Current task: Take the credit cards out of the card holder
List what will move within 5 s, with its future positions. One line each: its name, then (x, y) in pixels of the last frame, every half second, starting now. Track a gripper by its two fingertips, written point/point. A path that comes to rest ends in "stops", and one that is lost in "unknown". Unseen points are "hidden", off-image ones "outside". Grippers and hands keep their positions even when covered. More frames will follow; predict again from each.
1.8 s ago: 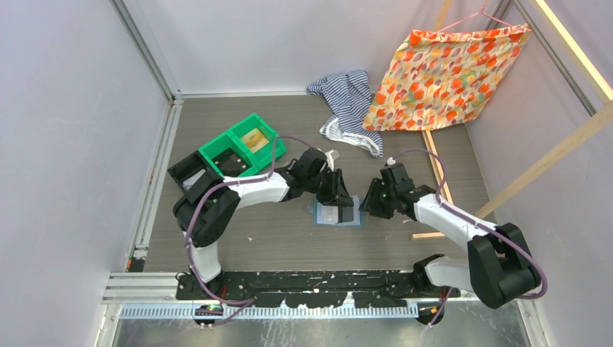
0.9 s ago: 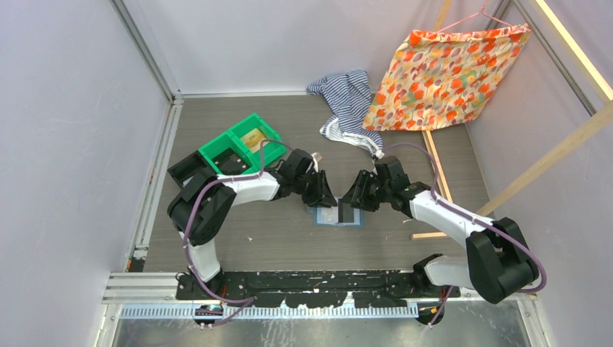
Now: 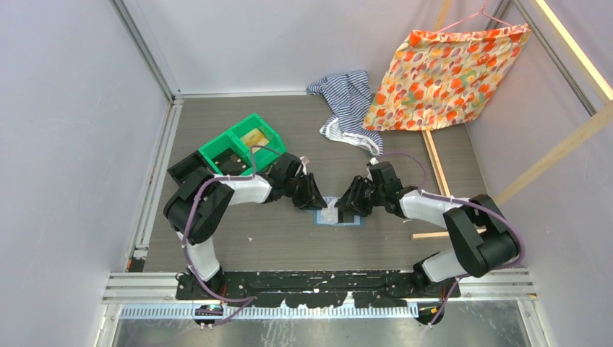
white credit card: (329, 212) (332, 211) (335, 210) (339, 210) (345, 208) (351, 205) (336, 197) (326, 191) (319, 188) (288, 180) (224, 171)
robot's left gripper: (322, 208)/(327, 206) (324, 207)/(329, 205) (326, 207)/(330, 205) (324, 206)/(328, 204) (321, 204)/(325, 202) (311, 201)/(316, 199) (313, 196)/(318, 194) (318, 198)/(324, 193) (322, 190)/(323, 190) (304, 183)/(304, 182) (211, 174)/(211, 174)
robot's right gripper: (336, 205)/(343, 210) (334, 206)/(341, 211) (339, 210)/(340, 210) (343, 209)/(344, 209) (351, 208)/(351, 208) (357, 205)/(357, 205) (341, 198)/(341, 198) (329, 191)/(329, 191) (328, 191)/(328, 191) (329, 193)/(339, 200) (337, 195)/(350, 201)

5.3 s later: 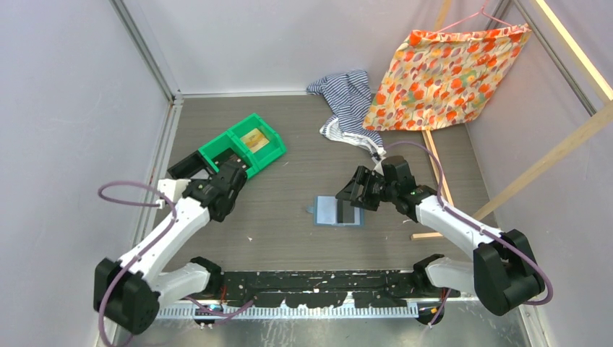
robot's left gripper: (194, 184)/(194, 184) (190, 190)/(190, 190) (200, 174)/(200, 173) (201, 174)/(200, 172) (208, 180)/(204, 172) (208, 181)/(201, 166) (235, 154)/(238, 140) (331, 184)/(342, 176) (338, 196)/(348, 191) (334, 209)/(345, 207) (334, 210)/(344, 208)
robot's right gripper: (337, 197)/(350, 203) (337, 200)/(350, 206) (336, 201)/(350, 208) (337, 202)/(350, 208) (337, 203)/(350, 209) (337, 202)/(351, 209) (344, 199)/(359, 205) (356, 204)/(365, 209) (358, 209)/(363, 212) (358, 210)/(361, 212) (356, 209)/(357, 210)

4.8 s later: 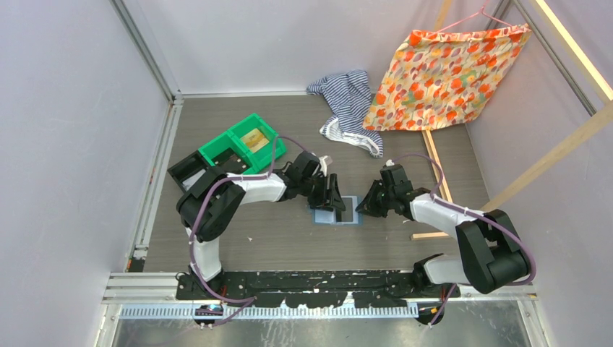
black credit card: (344, 210) (342, 209) (339, 208) (333, 206) (325, 205) (324, 204) (328, 201) (328, 196) (298, 179) (247, 168) (232, 165)
robot's left gripper: (334, 210)/(345, 209) (334, 209)/(344, 208) (335, 208)/(335, 208) (325, 204)/(326, 204) (318, 206)/(318, 206) (318, 203)/(318, 203) (324, 200)/(324, 200) (324, 192)/(324, 192) (302, 178)/(302, 178) (248, 164)/(249, 164) (227, 150)/(228, 150)
robot's right gripper: (357, 209)/(358, 210) (354, 209)/(355, 210) (353, 209)/(354, 210) (352, 209)/(353, 209) (355, 210)/(356, 211) (353, 205)/(362, 211) (338, 192)/(346, 200) (338, 189)/(344, 199) (345, 188)/(352, 197) stops

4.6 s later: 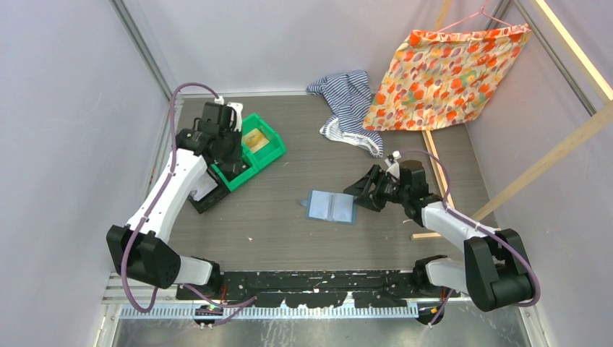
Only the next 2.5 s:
robot's left gripper: (237, 158)/(238, 158) (226, 155)/(227, 155) (226, 153)/(226, 153) (226, 156)/(232, 161) (225, 139)/(237, 145) (255, 149)/(268, 148)
robot's right gripper: (345, 191)/(354, 200) (345, 190)/(353, 200) (345, 190)/(353, 200) (345, 191)/(354, 200) (348, 190)/(359, 199) (377, 145)/(397, 155)

